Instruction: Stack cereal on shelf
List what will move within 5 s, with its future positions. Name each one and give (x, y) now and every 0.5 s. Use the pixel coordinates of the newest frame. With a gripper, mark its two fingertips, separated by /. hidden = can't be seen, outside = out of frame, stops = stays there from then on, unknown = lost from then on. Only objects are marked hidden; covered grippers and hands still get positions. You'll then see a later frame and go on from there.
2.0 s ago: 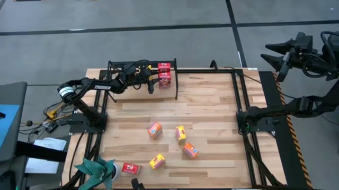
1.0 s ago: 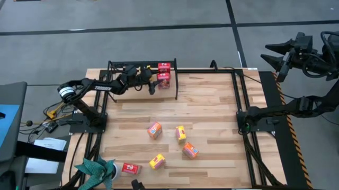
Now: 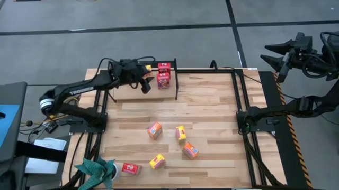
robot's left gripper: (151, 71)/(154, 76) (152, 79)/(152, 79) (156, 80)/(156, 80) (157, 79)/(157, 79) (158, 79)/(158, 79) (157, 78)/(157, 78) (159, 83)/(159, 83) (159, 82)/(159, 82) (158, 81)/(158, 81) (158, 83)/(158, 83) (159, 83)/(159, 83)

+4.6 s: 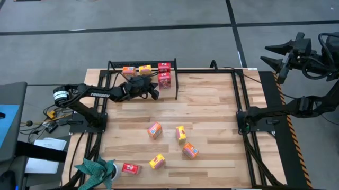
robot's left gripper: (158, 83)/(158, 83) (160, 83)/(160, 83) (163, 86)/(163, 86) (162, 84)/(162, 84) (161, 83)/(161, 83) (163, 85)/(163, 85) (166, 93)/(166, 93) (158, 81)/(158, 83) (177, 87)/(174, 97) (189, 108)/(182, 117) (192, 127)/(184, 135)

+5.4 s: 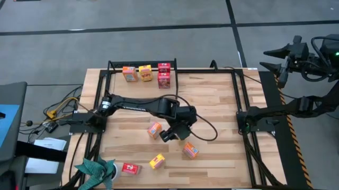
yellow cereal box: (181, 135) hidden hidden hidden hidden (181, 126) (165, 113) (149, 94) (147, 85) (146, 84) (146, 82)
robot's left gripper: (188, 132)/(180, 138) (189, 132)/(180, 137) (187, 132)/(178, 136) (187, 131)/(179, 134) (185, 129)/(180, 132) (184, 118)/(181, 123) (163, 104)/(162, 110) (145, 85)/(146, 91) (144, 78)/(144, 84) (144, 75)/(144, 80) (146, 76)/(145, 81)

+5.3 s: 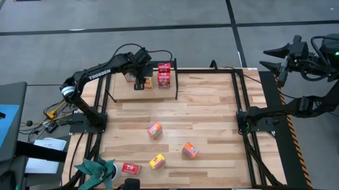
robot's left gripper: (146, 74)/(146, 79) (146, 74)/(146, 79) (145, 73)/(145, 78) (145, 73)/(145, 78) (145, 73)/(145, 79) (144, 71)/(144, 79) (143, 70)/(144, 78) (143, 89)/(145, 96) (149, 109)/(152, 117) (155, 119)/(159, 127) (155, 123)/(160, 130)

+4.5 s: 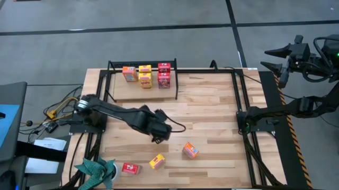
robot's left gripper: (155, 119)/(159, 127) (155, 123)/(160, 130) (154, 124)/(159, 131) (150, 119)/(159, 129) (150, 119)/(159, 128) (152, 122)/(160, 132) (152, 121)/(160, 131) (148, 122)/(156, 132) (151, 123)/(159, 133) stops

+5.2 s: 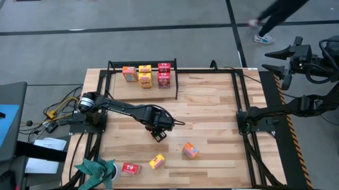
orange cereal box: (155, 127) (151, 123) (136, 103) (130, 89) (130, 84) (130, 83) stops
robot's left gripper: (152, 125)/(156, 130) (149, 121)/(152, 127) (133, 95)/(136, 101) (125, 82)/(126, 88) (129, 77)/(129, 83) (130, 76)/(130, 82) (129, 77)/(129, 82) (131, 75)/(130, 81) stops

